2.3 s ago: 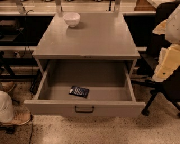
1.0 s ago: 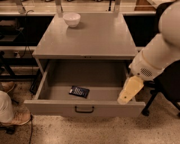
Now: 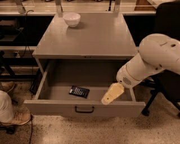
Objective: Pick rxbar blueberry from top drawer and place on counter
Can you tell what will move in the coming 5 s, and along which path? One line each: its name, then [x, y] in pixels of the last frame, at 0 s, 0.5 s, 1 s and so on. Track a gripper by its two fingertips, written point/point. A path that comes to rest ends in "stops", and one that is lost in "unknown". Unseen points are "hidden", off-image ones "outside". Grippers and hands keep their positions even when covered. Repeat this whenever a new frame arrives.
robot gripper with yellow fingers: [104, 103]/[117, 76] [95, 97]/[108, 76] [86, 94]/[99, 76] [80, 92]/[91, 76] [78, 94]/[88, 78] [74, 96]/[83, 81] [72, 98]/[79, 84] [72, 99]/[79, 85] [73, 97]/[79, 86] [75, 94]/[79, 88] [76, 94]/[80, 88]

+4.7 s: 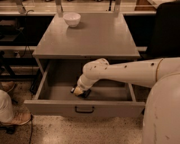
dark blue rxbar snack bar: [81, 91] [81, 90] [81, 84] [85, 81] [89, 78] [94, 66] [102, 51] [102, 46] [101, 44] [99, 40] [98, 36]
robot gripper with yellow fingers: [76, 94]/[80, 88] [76, 92]/[80, 85] [75, 86]/[80, 78] [79, 83]/[84, 74] [84, 80]/[89, 70] [88, 68]/[94, 59] [96, 53]/[102, 44] [96, 47]/[102, 39] [95, 44]/[100, 36] [94, 41]/[99, 33] [92, 37]/[97, 30]

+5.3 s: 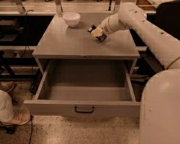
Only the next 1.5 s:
dark blue rxbar snack bar: [97, 33] [97, 36] stops
robot gripper with yellow fingers: [92, 34]/[96, 28] [90, 35]/[96, 28] [89, 37]/[97, 27] [88, 38]/[99, 26]

